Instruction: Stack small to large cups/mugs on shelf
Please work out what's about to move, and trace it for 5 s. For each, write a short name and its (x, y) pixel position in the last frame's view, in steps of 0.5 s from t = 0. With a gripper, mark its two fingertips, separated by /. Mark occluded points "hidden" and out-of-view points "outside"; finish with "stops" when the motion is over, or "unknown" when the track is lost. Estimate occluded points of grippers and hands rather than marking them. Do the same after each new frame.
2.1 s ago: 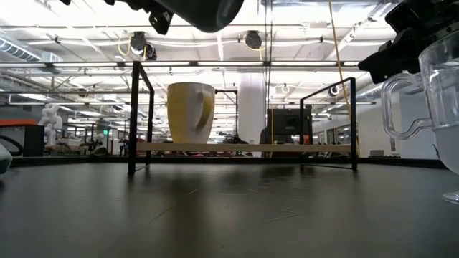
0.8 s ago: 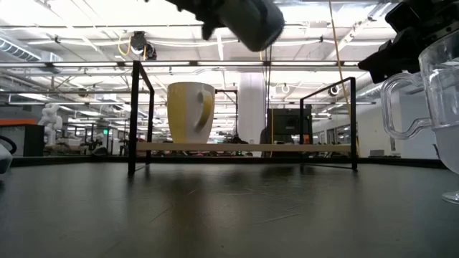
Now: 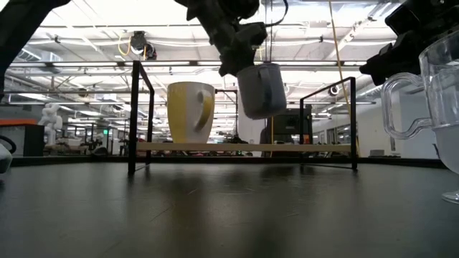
gray mug: (262, 91) (252, 97) (246, 108) (245, 117) stops
left gripper: (250, 77)/(242, 79) (241, 83)/(235, 85) (235, 94)/(229, 95) (234, 102)/(228, 103) (235, 105)/(228, 105) (237, 105)/(228, 105) (241, 103)/(227, 101) (236, 78)/(224, 76) (221, 43)/(214, 39) (217, 32)/(210, 28) outside

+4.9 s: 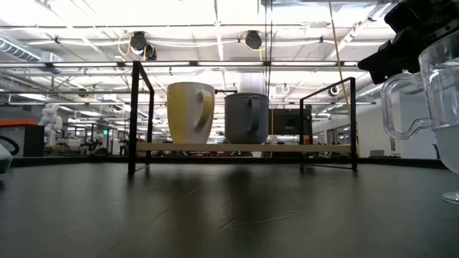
left gripper: outside (155, 10)/(151, 10) (150, 23)/(147, 28) (135, 30)/(134, 37) (128, 30)/(126, 36) (128, 32)/(127, 39) (126, 34)/(125, 40) (125, 42)/(123, 48) (126, 45)/(124, 51) (127, 47)/(126, 52) (128, 48)/(126, 54)
right gripper: (357, 64)/(359, 68) (356, 66)/(358, 70) (353, 65)/(355, 70) (351, 58)/(353, 63) (351, 54)/(352, 59) (350, 48)/(352, 53) (349, 40)/(351, 45) (350, 17)/(352, 23) outside outside outside

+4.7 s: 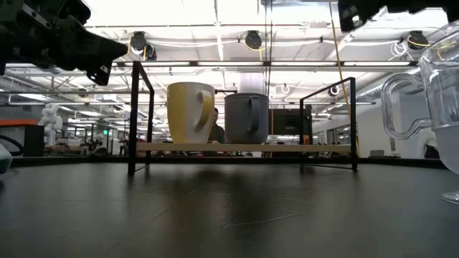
clear footed mug: (449, 113) (449, 113) (449, 113) (449, 113) (449, 113) (449, 114) (446, 116) (436, 125) (409, 131) (382, 134) (397, 134)
right gripper: outside outside (420, 4)/(456, 6) (423, 19)/(456, 18) (428, 44)/(455, 39) (430, 68)/(452, 62) (421, 87)/(435, 92) (402, 105)/(413, 106) (372, 112)/(381, 110) (344, 112)/(351, 110) (347, 110)/(360, 109)

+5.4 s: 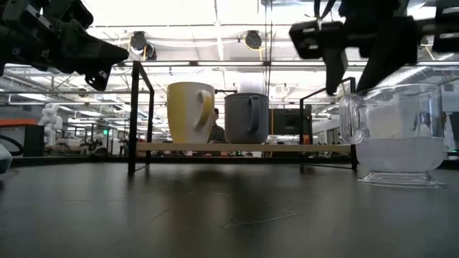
clear footed mug: (397, 134) (397, 134) (405, 131) (414, 127) (413, 130) (414, 134) (420, 134) (417, 133) (417, 133) (419, 132) (422, 129)
right gripper: (331, 95)/(357, 94) (364, 59)/(374, 69) (369, 83)/(378, 90) (374, 108)/(382, 111) (370, 118)/(377, 120) (367, 118)/(374, 119) (369, 117)/(379, 117) (360, 115)/(378, 113) (371, 121)/(391, 116) (384, 125)/(398, 121) (377, 120)/(387, 119)

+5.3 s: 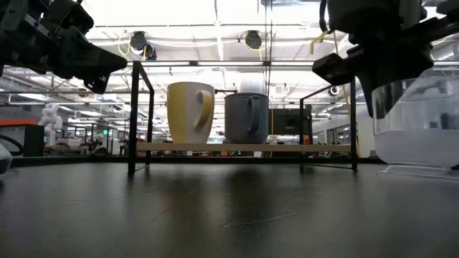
clear footed mug: (425, 127) (419, 130) (414, 132) (412, 133) (412, 133) (413, 133) (411, 132) (383, 121) (346, 90) (326, 57) (324, 58)
right gripper: (372, 117)/(380, 118) (367, 114)/(379, 112) (361, 112)/(378, 106) (368, 107)/(382, 102) (382, 100)/(389, 101) (385, 107)/(394, 106) (381, 114)/(391, 112) (352, 103)/(358, 106) (324, 78)/(329, 81) (313, 52)/(318, 54) (315, 51)/(320, 54)

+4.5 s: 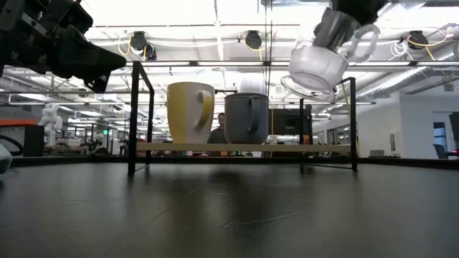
clear footed mug: (326, 57) (324, 58) (320, 64) (309, 91) (303, 105) (298, 116) (296, 122) stops
right gripper: (313, 52)/(318, 54) (315, 51)/(320, 54) (315, 55)/(319, 58) (302, 78)/(306, 81) (296, 92)/(300, 94) (291, 103)/(295, 105) (290, 109)/(293, 111) (289, 111)/(292, 113) (288, 111)/(291, 113) (289, 111)/(291, 114) (284, 108)/(288, 111)

